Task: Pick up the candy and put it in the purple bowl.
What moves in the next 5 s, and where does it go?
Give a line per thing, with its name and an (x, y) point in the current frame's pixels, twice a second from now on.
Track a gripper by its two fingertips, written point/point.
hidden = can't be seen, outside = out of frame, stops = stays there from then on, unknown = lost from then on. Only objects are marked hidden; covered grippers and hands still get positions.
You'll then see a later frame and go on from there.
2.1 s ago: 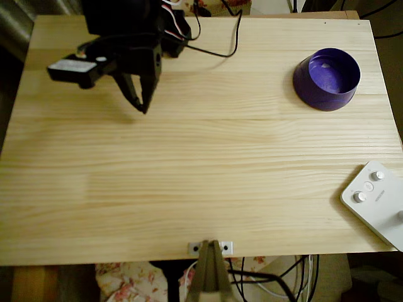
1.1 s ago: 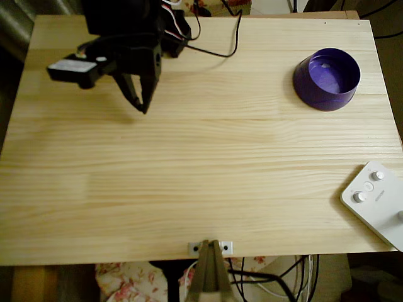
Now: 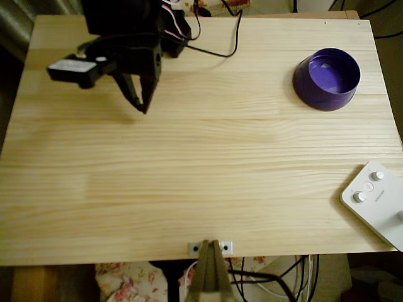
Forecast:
gripper: (144, 113)/(144, 113) (144, 113)/(144, 113) (144, 113)/(144, 113) (144, 113)/(144, 113) (144, 113)/(144, 113) (144, 113)/(144, 113) (144, 113)/(144, 113) (144, 113)/(144, 113) (144, 113)/(144, 113) (152, 115)/(152, 115) (151, 104)/(151, 104)

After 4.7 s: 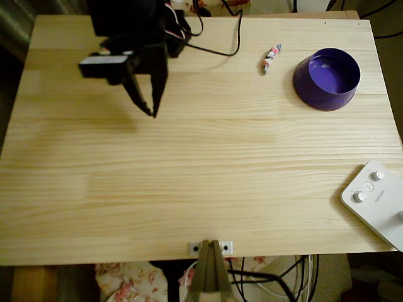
gripper: (153, 117)/(153, 117) (168, 86)/(168, 86) (198, 57)/(198, 57) (216, 39)/(216, 39) (235, 37)/(235, 37) (259, 31)/(253, 31) (280, 37)/(260, 37) (291, 45)/(269, 46) (288, 53)/(268, 54) (281, 56)/(261, 57) (291, 53)/(271, 54)

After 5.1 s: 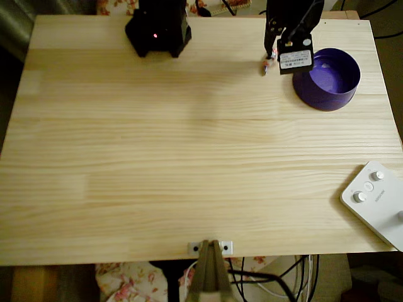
wrapped candy: (271, 59) (258, 50) (252, 47) (251, 47) (252, 47) (253, 48) (255, 49) (250, 55) (243, 62) (239, 66) (239, 66)
gripper: (292, 54)/(272, 56) (283, 58)/(265, 59) (297, 32)/(275, 32) (273, 38)/(257, 39) (266, 38)/(251, 40) (272, 37)/(257, 40) (270, 44)/(255, 47) (260, 51)/(246, 53) (259, 60)/(245, 60) (249, 49)/(233, 48) (260, 46)/(245, 48)

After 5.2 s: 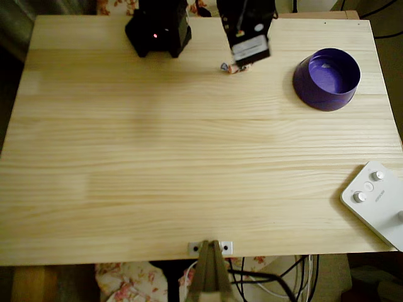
wrapped candy: (239, 66) (239, 66) (239, 66) (241, 65) (241, 65) (242, 64) (242, 64) (242, 63) (248, 60) (324, 47) (343, 54)
gripper: (260, 52)/(244, 56) (246, 59)/(230, 72) (239, 57)/(230, 71) (252, 61)/(250, 73) (249, 57)/(248, 68) (251, 62)/(250, 72) (243, 62)/(242, 72) (244, 66)/(242, 74) (249, 61)/(247, 66) (327, 48)/(325, 54) (346, 54)/(344, 61)

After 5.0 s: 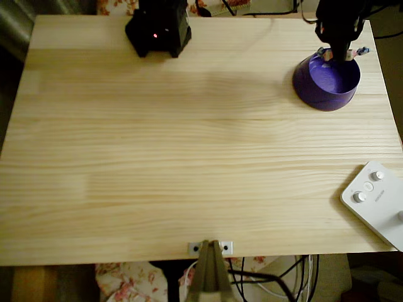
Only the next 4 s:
wrapped candy: (343, 54) (347, 57) (334, 86) stops
gripper: (346, 54)/(344, 61) (351, 49)/(348, 56) (342, 54)/(334, 71) (290, 68)/(289, 69) (233, 85)/(232, 85) (190, 113)/(189, 113) (180, 116)/(179, 116) (172, 112)/(172, 112) (171, 112)/(171, 112)

